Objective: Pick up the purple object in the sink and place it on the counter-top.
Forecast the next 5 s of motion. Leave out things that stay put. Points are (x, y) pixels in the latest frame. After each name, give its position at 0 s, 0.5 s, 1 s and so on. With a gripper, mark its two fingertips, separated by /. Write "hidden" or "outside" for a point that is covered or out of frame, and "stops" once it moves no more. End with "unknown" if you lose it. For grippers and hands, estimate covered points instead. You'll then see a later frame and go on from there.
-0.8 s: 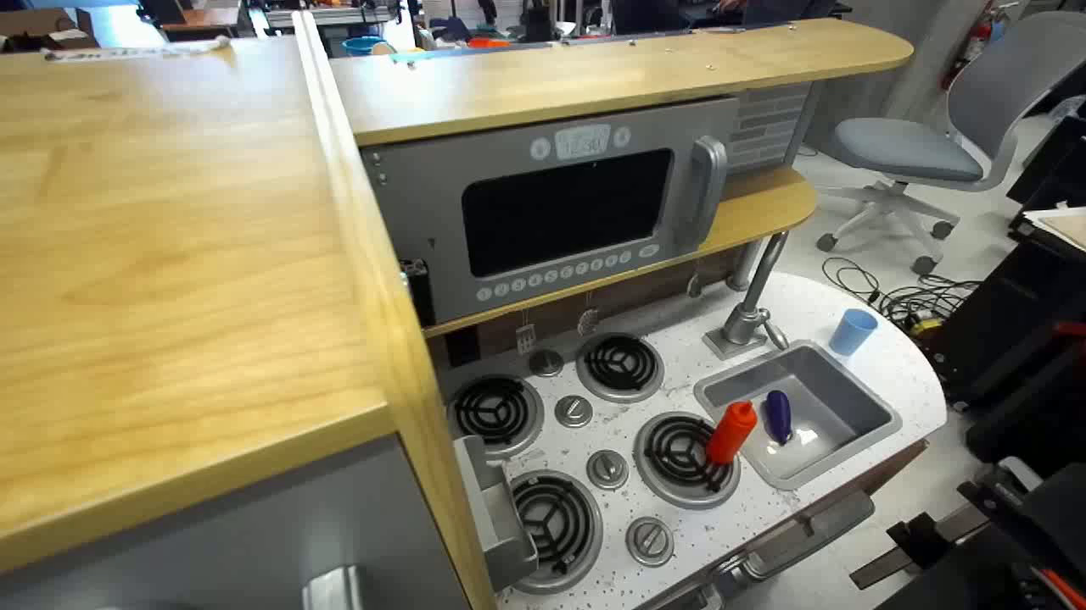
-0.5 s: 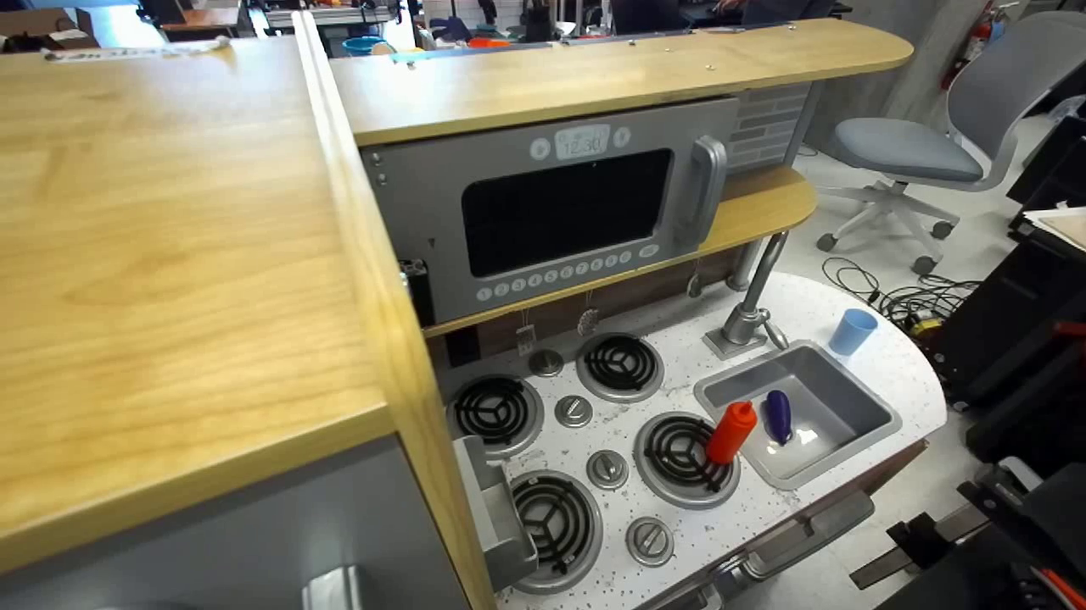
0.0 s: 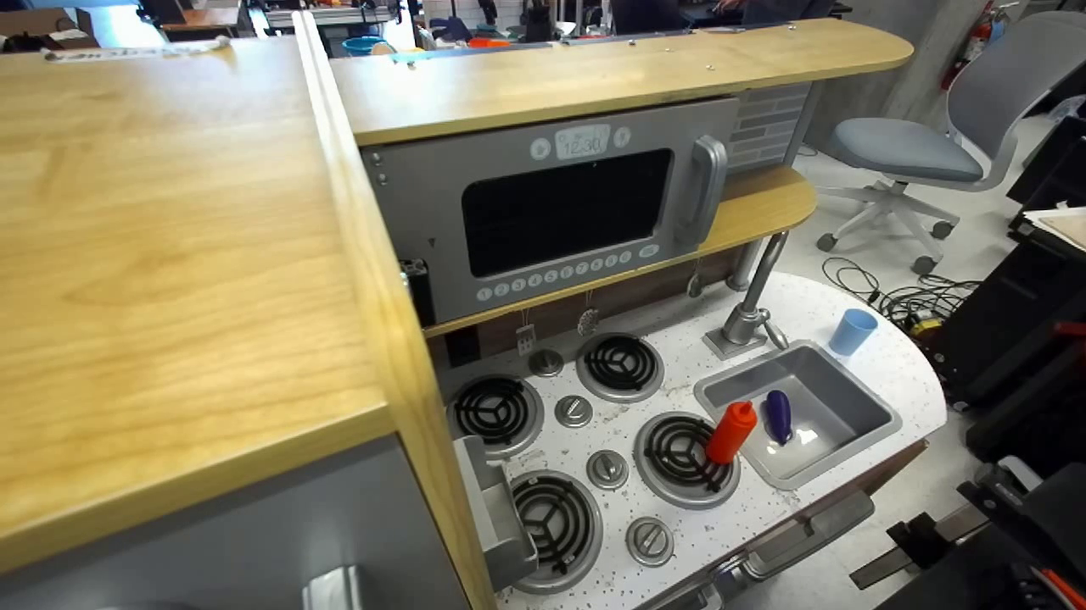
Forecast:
gripper: outside outside outside (1045, 231)/(946, 236) (966, 285)/(882, 290) (926, 341)/(852, 348) (898, 379)/(833, 389) (867, 399)/(808, 411) (835, 407)/(780, 418) (814, 414)/(766, 423) (799, 405)/(780, 408)

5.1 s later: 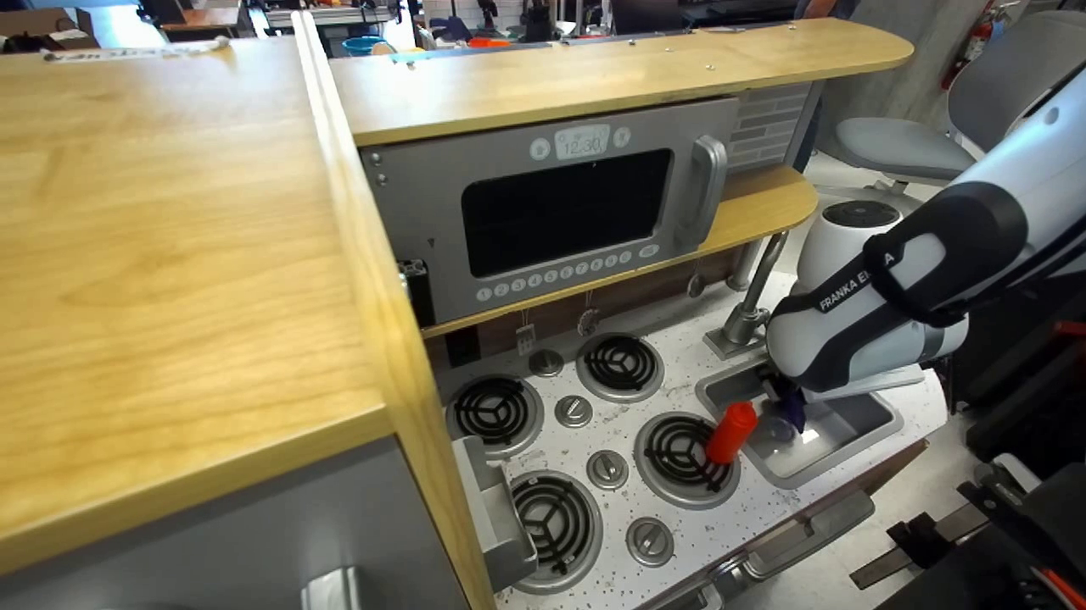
purple toy eggplant: (789, 403) (830, 372) (859, 368) (886, 366) (913, 364) (929, 377) (921, 383) (909, 382) (903, 383) stops
gripper: (800, 400)/(781, 404) (839, 367)/(819, 370) (912, 352)/(888, 355) (937, 360)/(912, 363) (926, 361)/(901, 362) (947, 374)/(922, 376) (939, 382)/(914, 384) (915, 379)/(891, 381) (947, 386)/(889, 389) (972, 406)/(907, 416) (969, 346)/(908, 367)

